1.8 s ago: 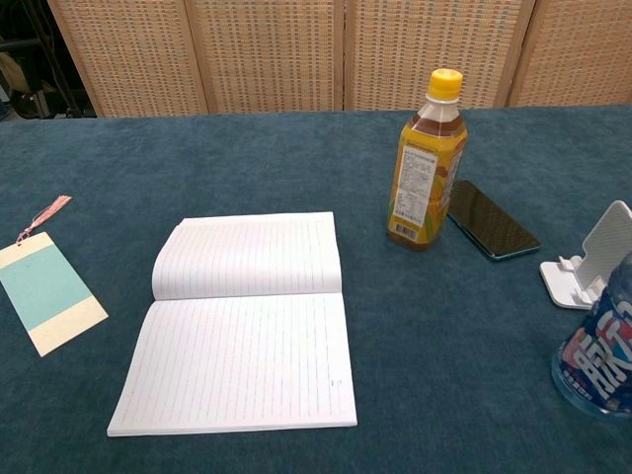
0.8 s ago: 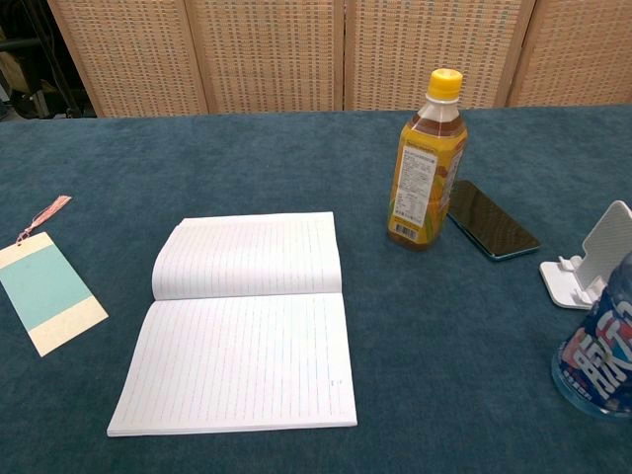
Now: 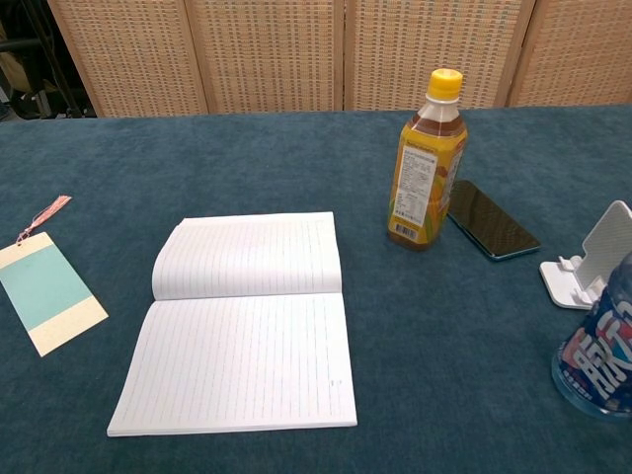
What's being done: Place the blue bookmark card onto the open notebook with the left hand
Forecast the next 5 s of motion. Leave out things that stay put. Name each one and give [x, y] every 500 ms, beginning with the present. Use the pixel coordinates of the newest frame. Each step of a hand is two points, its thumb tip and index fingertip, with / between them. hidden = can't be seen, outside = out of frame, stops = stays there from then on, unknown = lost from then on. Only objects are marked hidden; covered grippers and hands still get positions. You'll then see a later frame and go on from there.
left robot hand: outside [0, 247]/[8, 180] [0, 259]/[24, 195] [0, 280]/[55, 226] [0, 293]/[73, 248] [0, 298]/[79, 256] [0, 301]/[84, 259] [1, 300]/[77, 266] stops

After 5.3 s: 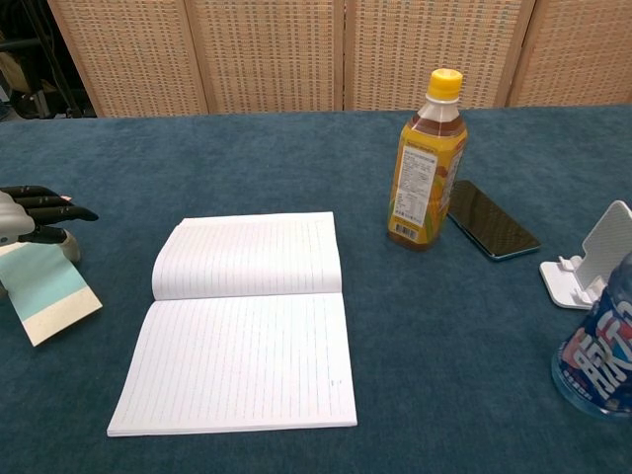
blue bookmark card with tassel: [39, 279] [46, 254] [70, 249] [95, 253] [122, 259] [139, 270] [152, 284] [171, 298] [197, 304] [216, 311] [217, 308]
left robot hand: [5, 290]/[75, 260] [13, 267]/[81, 234] [34, 261]/[105, 227] [59, 266]/[128, 232] [86, 273]/[152, 238] [100, 285]/[164, 250] [116, 300]/[175, 264] [140, 317]/[193, 278] [172, 322]/[217, 282] [195, 332]/[234, 289] [200, 326]/[232, 282]

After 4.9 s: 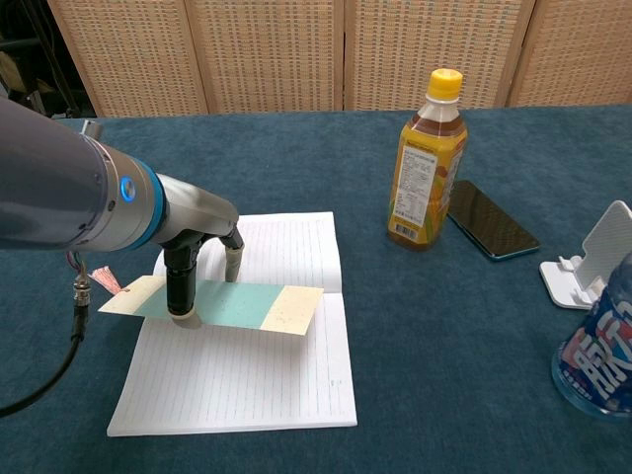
blue bookmark card with tassel: [214, 303] [228, 328] [228, 328] [228, 328] [228, 328] [228, 328] [228, 328] [228, 328] [228, 328] [229, 328] [236, 326]
left robot hand: [199, 325]/[230, 281] [208, 333]/[239, 286] [222, 327]/[254, 276] [208, 318]/[247, 260] [170, 276]/[219, 188] [137, 298]/[197, 200] [145, 287]/[210, 231] [163, 298]/[240, 279] [168, 343]/[246, 325] [185, 359]/[257, 342] [218, 360]/[282, 344]

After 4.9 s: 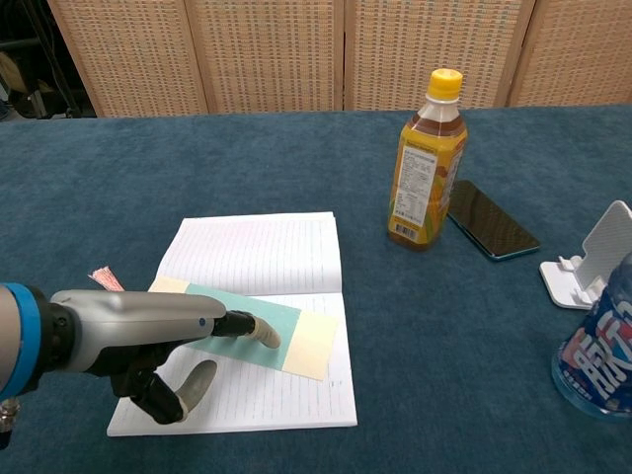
blue bookmark card with tassel: [233, 327] [250, 323] [258, 322] [259, 322] [259, 322] [259, 322] [259, 322] [259, 322] [255, 321] stops
left robot hand: [212, 361]/[278, 346] [242, 356]/[300, 339] [253, 344]/[311, 326] [226, 318]/[286, 301] [233, 310]/[293, 295] [256, 319]/[318, 304] [278, 337]/[341, 321] [279, 343]/[340, 328] [273, 345]/[330, 331] [275, 336]/[330, 320] [248, 269]/[309, 248]

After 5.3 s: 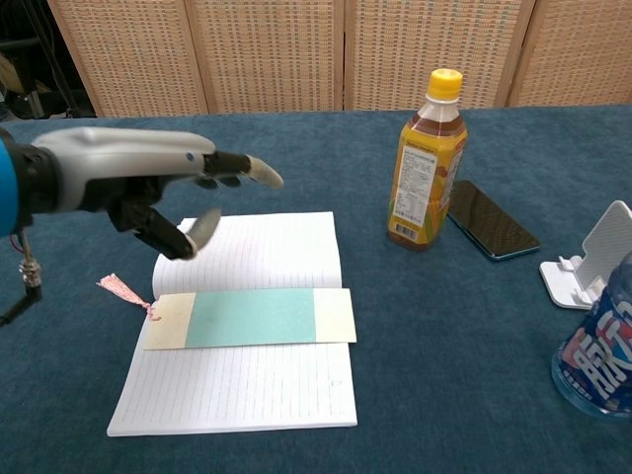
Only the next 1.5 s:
left robot hand: [216, 210]/[281, 186] [78, 201]/[135, 106] outside outside

